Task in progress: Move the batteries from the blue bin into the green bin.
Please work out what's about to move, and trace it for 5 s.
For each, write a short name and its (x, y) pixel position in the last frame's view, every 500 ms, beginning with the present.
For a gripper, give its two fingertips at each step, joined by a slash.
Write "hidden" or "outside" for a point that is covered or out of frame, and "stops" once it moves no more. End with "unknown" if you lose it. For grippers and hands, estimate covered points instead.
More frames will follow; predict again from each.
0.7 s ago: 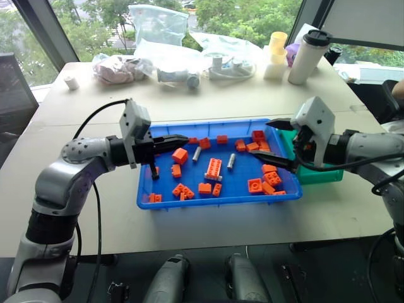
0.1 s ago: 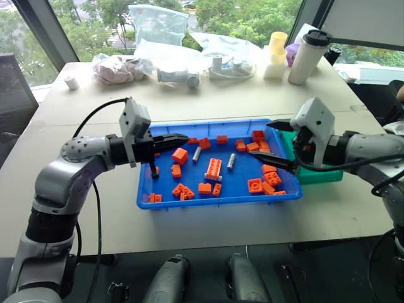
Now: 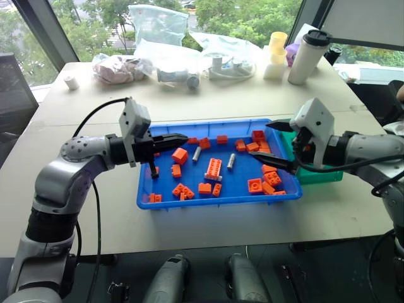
silver battery: (196, 154) (194, 154) (192, 154) (191, 155) (204, 142) (227, 119) hidden hidden hidden hidden hidden
left gripper: (188, 139)/(187, 136) (181, 137)/(179, 134) (173, 135)/(171, 132) (171, 135)/(169, 132) (173, 135)/(172, 132) (178, 135)/(176, 132) (182, 135)/(180, 133) (186, 135)/(184, 133) (190, 135)/(188, 133) (188, 137)/(186, 134) (186, 138)/(184, 136)
right gripper: (248, 153)/(264, 125) (221, 159)/(233, 134) (194, 164)/(203, 144) (185, 167)/(192, 149) (198, 153)/(207, 136) (220, 127)/(232, 111) (254, 131)/(269, 114) (237, 149)/(250, 128) (221, 166)/(231, 142) (214, 169)/(224, 146) (209, 172)/(218, 151)

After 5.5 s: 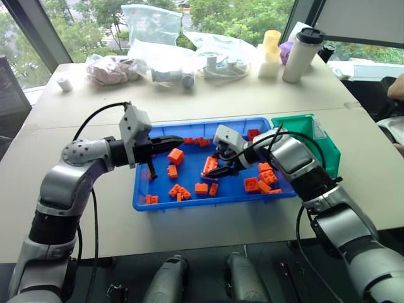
silver battery: (209, 177) (209, 177) (209, 177) (212, 165) (215, 151) (289, 135) hidden hidden hidden hidden (301, 141)
silver battery: hidden (227, 161) (227, 161) (227, 161) (227, 161) (226, 160) (226, 160) (226, 160) (235, 155) (277, 130) (302, 115)
long orange brick: (210, 167) (187, 161) (190, 172) (193, 175) stops
left gripper: (184, 140)/(182, 138) (184, 137)/(182, 135) (184, 136)/(183, 134) (185, 136)/(183, 134) (186, 136)/(184, 134) (192, 139)/(190, 137) stops
right gripper: (205, 175)/(213, 155) (182, 171)/(189, 150) (198, 174)/(209, 155) (212, 170)/(215, 153) (223, 165)/(215, 149) (290, 150)/(288, 133) (274, 155)/(277, 137) (235, 160)/(243, 142) (221, 160)/(229, 141) (267, 134)/(271, 114) (295, 124)/(302, 105)

